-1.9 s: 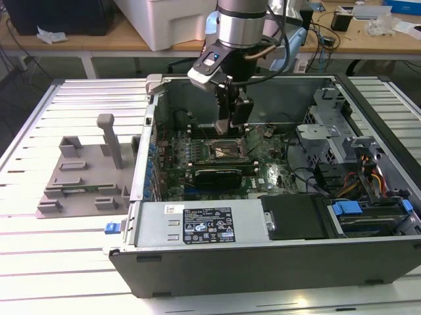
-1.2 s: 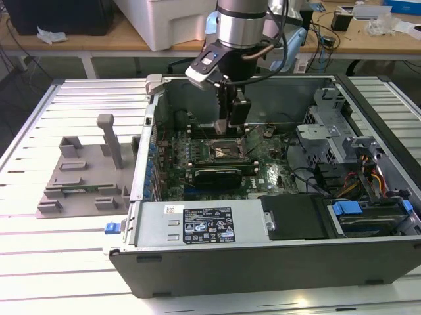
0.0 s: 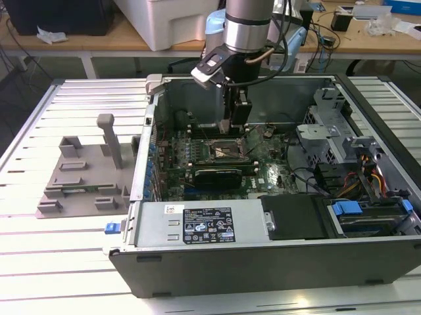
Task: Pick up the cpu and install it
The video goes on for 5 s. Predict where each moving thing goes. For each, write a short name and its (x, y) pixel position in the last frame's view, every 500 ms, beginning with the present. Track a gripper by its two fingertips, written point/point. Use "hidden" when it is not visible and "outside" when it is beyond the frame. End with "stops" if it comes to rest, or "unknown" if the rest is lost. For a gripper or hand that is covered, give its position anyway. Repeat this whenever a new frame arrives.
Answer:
square silver CPU: (224, 131) (223, 134) (222, 139) (220, 143) (219, 146) (219, 147) stops
gripper: (233, 133)/(229, 121) (232, 137)/(228, 125) (230, 142)/(228, 129) (227, 148)/(225, 135) (227, 151)/(224, 139) (227, 153)/(224, 141) stops

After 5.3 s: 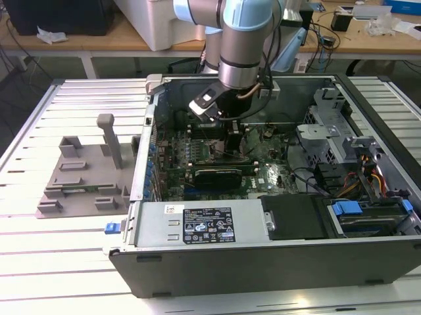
gripper: (227, 156)/(224, 142) (227, 155)/(224, 141) (228, 155)/(225, 141) (229, 156)/(226, 141) (231, 156)/(228, 142) (232, 156)/(229, 142) (232, 152)/(229, 138) (228, 146)/(227, 140) (225, 145)/(224, 145) (224, 147)/(224, 147) (231, 148)/(231, 148)

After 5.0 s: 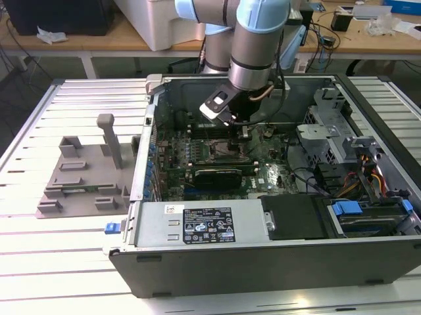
metal CPU socket retention frame: (252, 140) (252, 140) (252, 140) (252, 140) (252, 140) (252, 140) (252, 140) (252, 140) (252, 140) (245, 142) (238, 144)
gripper: (231, 148)/(231, 148) (233, 142)/(233, 142) (234, 133)/(234, 133) (235, 123)/(235, 123) (236, 117)/(236, 117) (237, 117)/(237, 117) (258, 120)/(258, 120) (270, 124)/(270, 124) (270, 129)/(270, 129) (249, 132)/(249, 131) (231, 135)/(231, 135)

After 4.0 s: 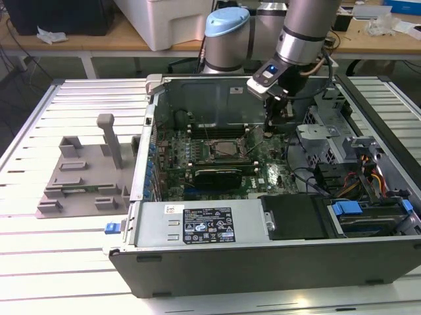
metal CPU socket retention frame: (252, 140) (245, 142) (238, 144) (231, 146) (227, 147) stops
gripper: (270, 129)/(270, 129) (249, 132)/(249, 131) (231, 135)/(231, 135) (217, 139)/(217, 139) (212, 143)/(212, 143) (212, 146)/(212, 146) (217, 146)/(217, 146) (227, 140)/(227, 140) (228, 127)/(228, 127) (229, 124)/(229, 123) (229, 123)/(229, 123)

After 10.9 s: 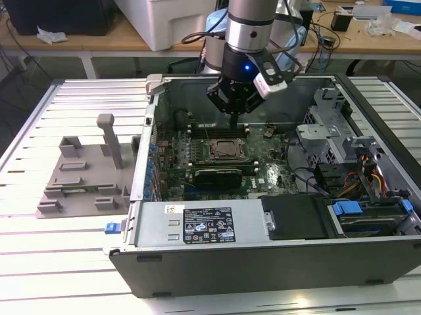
thin metal socket lever: (206, 130) (206, 130) (206, 130) (206, 130) (206, 130) (206, 130) (212, 131) (219, 132) (223, 133) stops
gripper: (232, 126)/(232, 126) (232, 126)/(232, 126) (229, 126)/(229, 126) (217, 127)/(217, 127) (206, 127)/(206, 127) (198, 124)/(197, 124) (200, 121)/(199, 121) (216, 121)/(216, 121) (219, 128)/(219, 128) stops

